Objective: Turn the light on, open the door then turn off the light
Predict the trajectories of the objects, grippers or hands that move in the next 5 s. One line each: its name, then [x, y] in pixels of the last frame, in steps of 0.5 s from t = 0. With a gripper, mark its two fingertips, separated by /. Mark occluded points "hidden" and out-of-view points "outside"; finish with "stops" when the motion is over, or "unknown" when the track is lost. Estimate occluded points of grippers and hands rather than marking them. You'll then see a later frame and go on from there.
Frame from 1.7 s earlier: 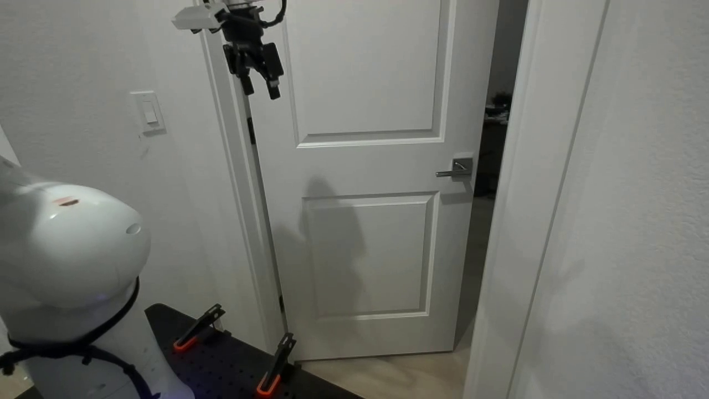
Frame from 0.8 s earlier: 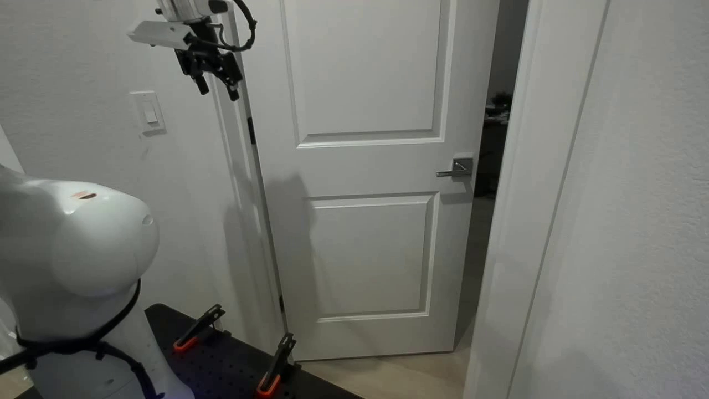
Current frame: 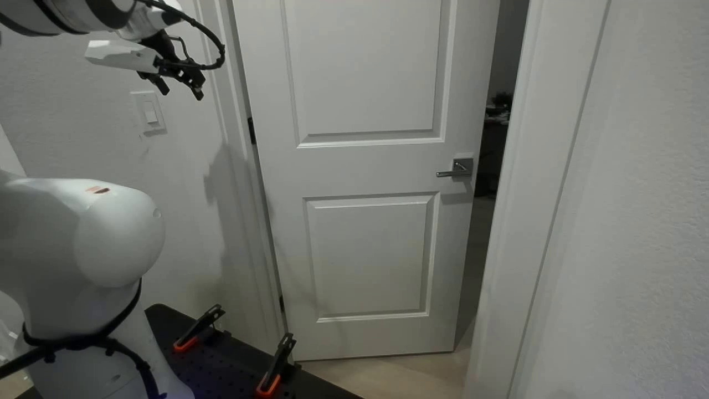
gripper: [201, 98]/[169, 93] [201, 98]/[170, 93] [190, 104]/[156, 100] [171, 106]/[134, 106] [167, 104]/[130, 107] [168, 107]/[143, 111] [161, 111]/[156, 112] [160, 114]/[160, 114] [161, 117]/[161, 117] [162, 118]/[162, 118] [166, 124]/[165, 124]

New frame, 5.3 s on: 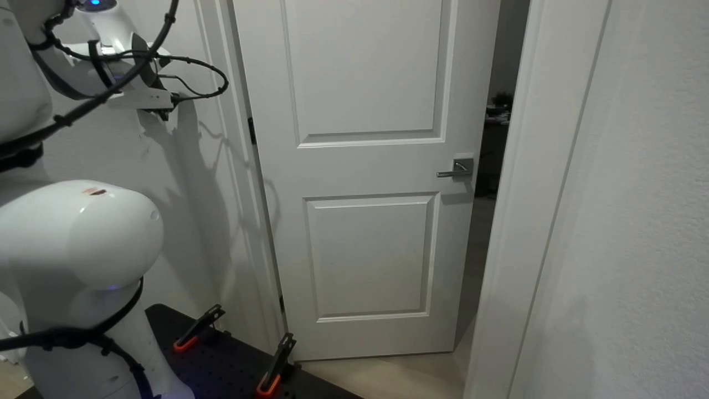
gripper: [166, 118]/[166, 118] [161, 114]/[161, 114] [159, 116]/[159, 115] [157, 117]/[157, 117] [158, 118]/[157, 118] [157, 119]/[157, 119] [158, 121]/[157, 120] [158, 136]/[158, 136] [142, 132]/[135, 130] [138, 122]/[113, 118] [152, 107]/[122, 113]

